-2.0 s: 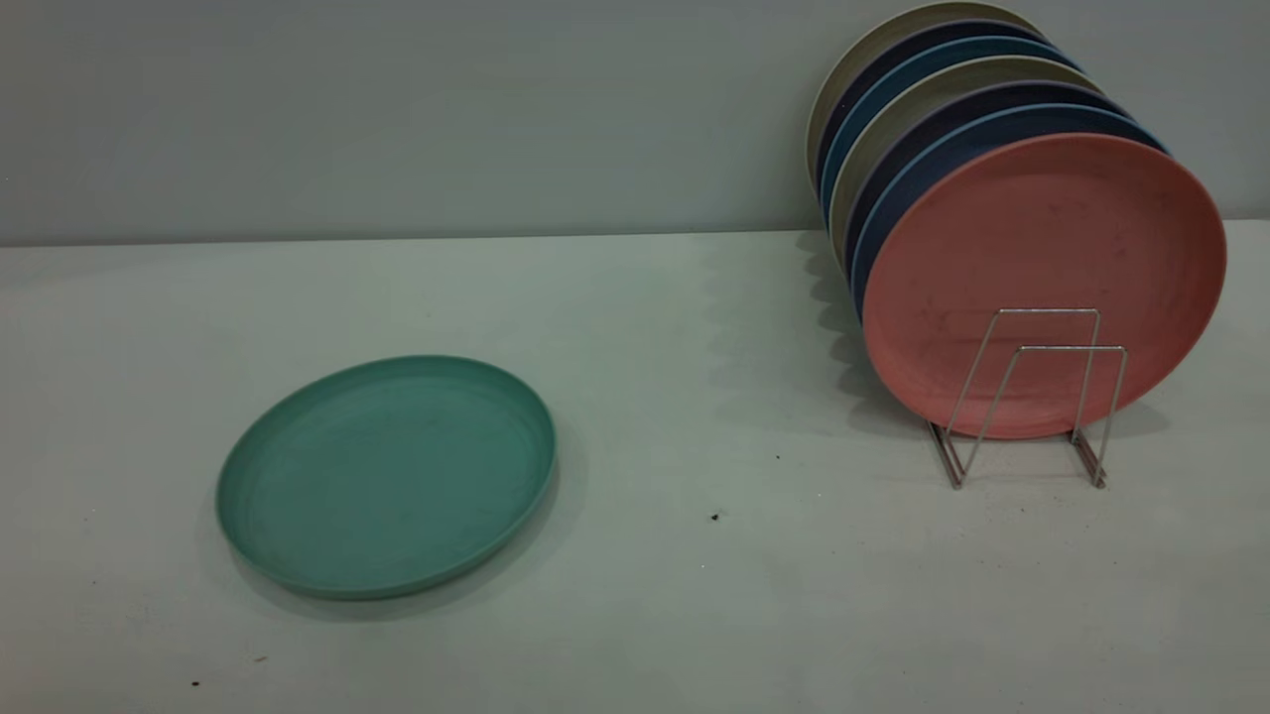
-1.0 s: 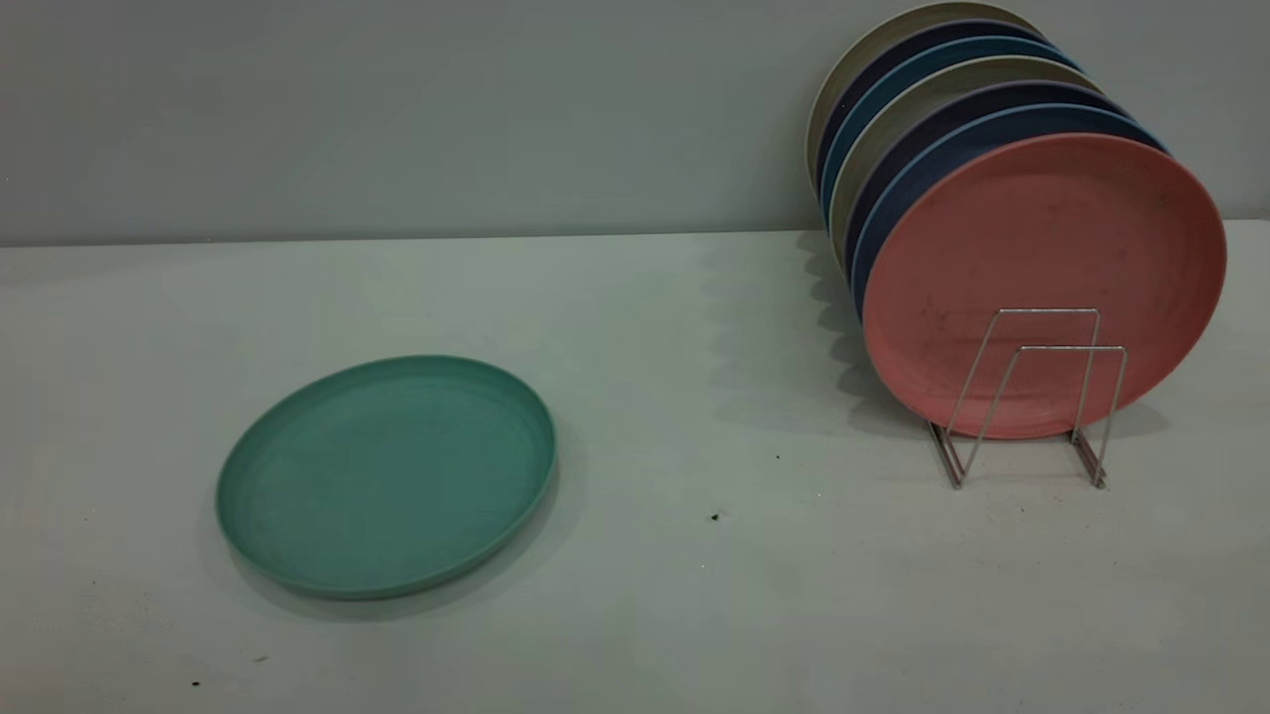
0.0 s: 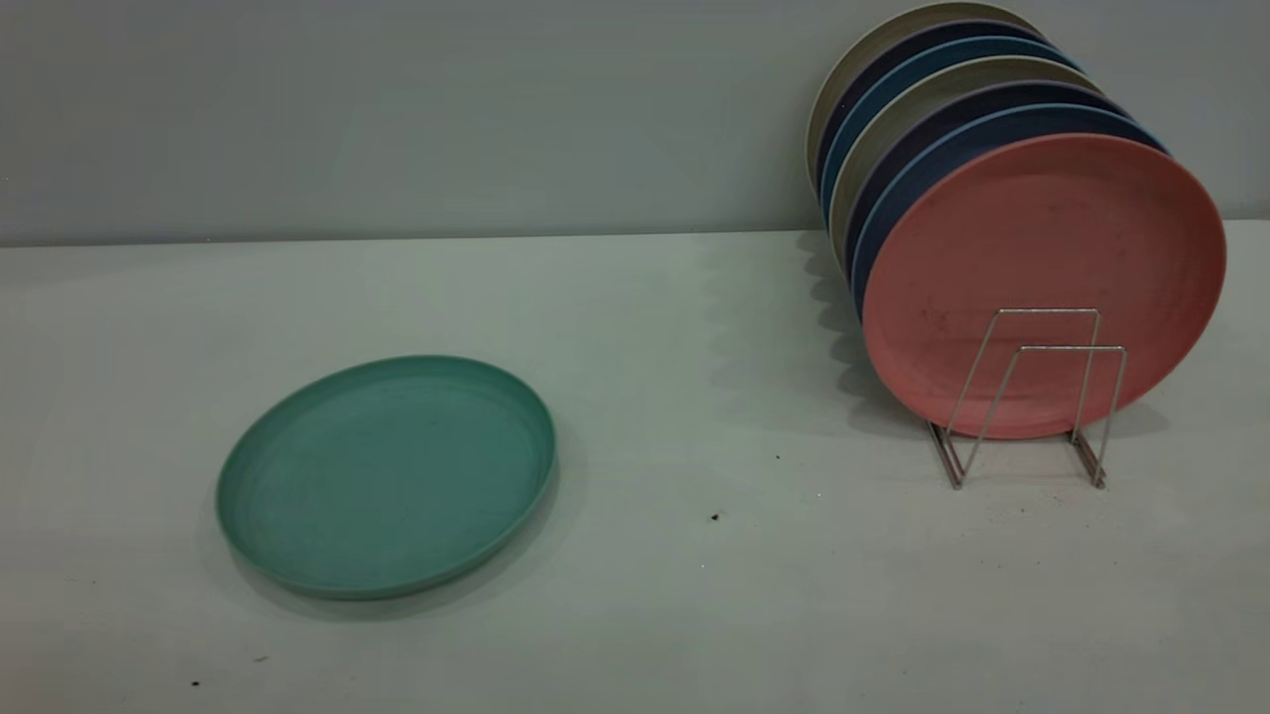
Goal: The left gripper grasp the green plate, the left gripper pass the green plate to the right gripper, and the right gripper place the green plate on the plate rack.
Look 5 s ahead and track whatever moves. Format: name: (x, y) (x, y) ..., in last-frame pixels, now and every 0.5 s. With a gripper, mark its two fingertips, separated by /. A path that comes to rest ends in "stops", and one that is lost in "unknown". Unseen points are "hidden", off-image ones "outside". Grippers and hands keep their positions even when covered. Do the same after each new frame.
green plate: (387, 476) (387, 476) (387, 476) (387, 476) (394, 470) (409, 458) (443, 326) (561, 368) (661, 362) (769, 319) (798, 328)
robot's left gripper: outside outside (188, 387)/(267, 352) (178, 521)/(243, 471) (244, 555)/(294, 502) (279, 539)/(281, 537) (298, 351)/(300, 350) (415, 383)/(417, 382) (499, 374)/(501, 374) (605, 342)/(606, 341) (564, 334)/(586, 316)
robot's right gripper: outside outside outside outside outside outside (1072, 250)/(1135, 266) (911, 289)/(954, 310) (882, 296)/(921, 317) (896, 310)/(929, 325) (910, 317)/(917, 320)

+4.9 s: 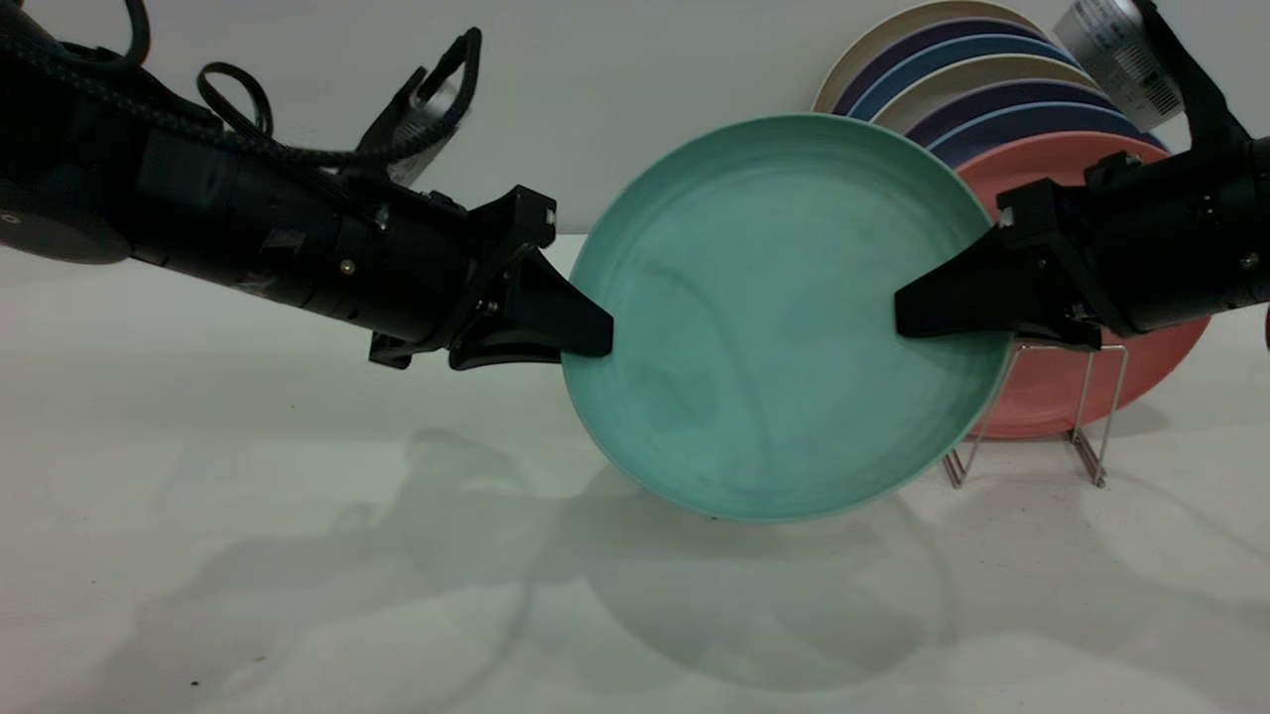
green plate: (788, 317) (831, 365) (925, 460) (1073, 374) (1095, 244) (1107, 160) (1094, 222) (1071, 312) (1068, 323) stops
robot's left gripper: (587, 341)/(596, 335) (392, 343)/(443, 272) (124, 507)/(200, 473) (30, 507)/(119, 483) (30, 505)/(119, 481) (30, 502)/(118, 479) (30, 502)/(119, 479) (37, 498)/(125, 474) outside/(62, 461) outside outside
robot's right gripper: (912, 318)/(920, 322) (941, 342)/(948, 342) (1016, 372)/(1020, 365) (1130, 240)/(1127, 230) (1181, 1)/outside (1163, 36)/(1161, 26) (1136, 119)/(1134, 108) (1102, 194)/(1093, 143) (1136, 70)/(1210, 63) outside outside

